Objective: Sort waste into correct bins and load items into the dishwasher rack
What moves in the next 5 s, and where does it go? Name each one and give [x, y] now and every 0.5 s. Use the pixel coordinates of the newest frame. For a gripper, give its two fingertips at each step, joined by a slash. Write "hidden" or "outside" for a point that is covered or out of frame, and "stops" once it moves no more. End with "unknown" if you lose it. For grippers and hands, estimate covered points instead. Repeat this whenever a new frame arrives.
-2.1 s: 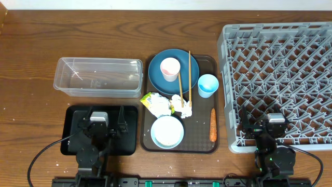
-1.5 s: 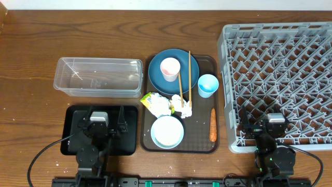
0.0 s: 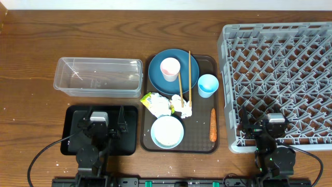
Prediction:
robot's left gripper: [94, 106]/[122, 107] [94, 106]/[122, 107] [94, 106]/[122, 107] [94, 106]/[122, 107] [94, 106]/[122, 107] [94, 106]/[122, 107] [94, 106]/[122, 107] [94, 106]/[122, 107] [98, 106]/[125, 108] [95, 121]/[124, 123] [92, 109]/[124, 104]

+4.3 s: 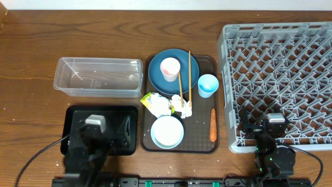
robot's left gripper: [101, 115]/[128, 118] [90, 121]/[122, 119] [105, 105]/[121, 101] [121, 100]/[130, 97] [145, 101]/[154, 100] [148, 98]/[159, 96] [146, 104]/[161, 102] [150, 104]/[159, 103] [151, 106]/[161, 104] [152, 109]/[161, 107] [156, 105]/[159, 104]

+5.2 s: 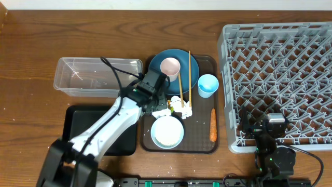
crumpled white napkin: [160, 105] [144, 85] hidden hidden [105, 79] stops
robot's left gripper: [156, 103]/[157, 103] [134, 78]/[135, 78] [102, 72]/[102, 72] [92, 78]/[103, 72] [112, 71]/[126, 66] [149, 99]/[166, 98] [157, 104]/[172, 104] [164, 109]/[180, 109] [165, 108]/[181, 109] [163, 105]/[179, 106] [164, 106]/[179, 106]

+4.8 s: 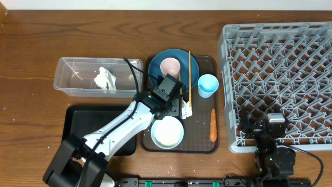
crumpled white napkin: [181, 107] [181, 107] [181, 107] [181, 107] [180, 107] hidden hidden hidden hidden hidden [121, 77]
robot's left gripper: [163, 106]/[178, 106] [165, 106]/[181, 107] [166, 106]/[182, 107] [167, 108]/[183, 108] [175, 109]/[176, 109] [169, 104]/[170, 104] [140, 80]/[140, 80] [114, 78]/[115, 78] [113, 81]/[121, 77] [121, 83]/[131, 80] [138, 97]/[149, 94]

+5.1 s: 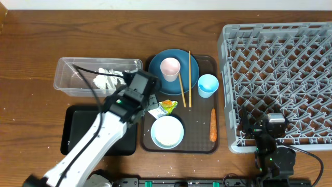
yellow-green snack wrapper: [158, 105] [158, 105] [158, 105] [158, 105] [158, 105] [158, 105] [157, 104] [147, 92] [134, 77] hidden [118, 79]
robot's left gripper: [141, 100]/[152, 96] [144, 107]/[155, 102] [148, 110]/[162, 104] [147, 110]/[161, 104] [148, 111]/[162, 105] [151, 109]/[159, 106] [156, 107]/[156, 107] [152, 93]/[152, 93] [121, 77]/[122, 76] [105, 80]/[114, 73] [103, 83]/[117, 72]

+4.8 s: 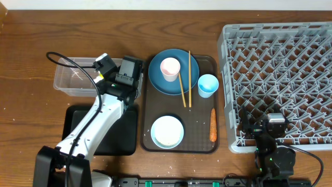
light blue bowl of rice: [167, 132] [167, 132] hidden hidden [167, 132] [167, 132] [167, 132] [164, 129] [154, 122] [140, 117] [114, 115]
robot's left gripper: [103, 82]/[117, 72] [107, 86]/[124, 77] [155, 121]/[174, 123] [183, 138]/[196, 141] [180, 140]/[191, 142] [181, 133]/[190, 135] [182, 134]/[186, 135] [182, 134]/[183, 134] [172, 127]/[172, 127] [156, 117]/[157, 117] [129, 113]/[130, 113]

